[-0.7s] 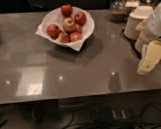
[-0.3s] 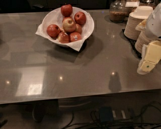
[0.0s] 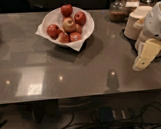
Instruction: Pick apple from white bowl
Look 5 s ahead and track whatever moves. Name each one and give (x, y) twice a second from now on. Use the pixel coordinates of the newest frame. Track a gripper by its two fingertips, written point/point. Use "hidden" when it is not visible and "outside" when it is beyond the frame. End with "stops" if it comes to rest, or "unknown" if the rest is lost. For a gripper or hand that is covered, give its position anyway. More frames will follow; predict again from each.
cream two-finger gripper: (136, 69)/(134, 26) (121, 58)/(124, 19) (106, 49)/(112, 15) (93, 42)/(98, 11) (85, 37)/(90, 8) (80, 35)/(84, 7) (75, 34)/(77, 8) (72, 33)/(73, 11) (68, 32)/(68, 16) (67, 33)/(66, 17) (66, 32)/(65, 18)

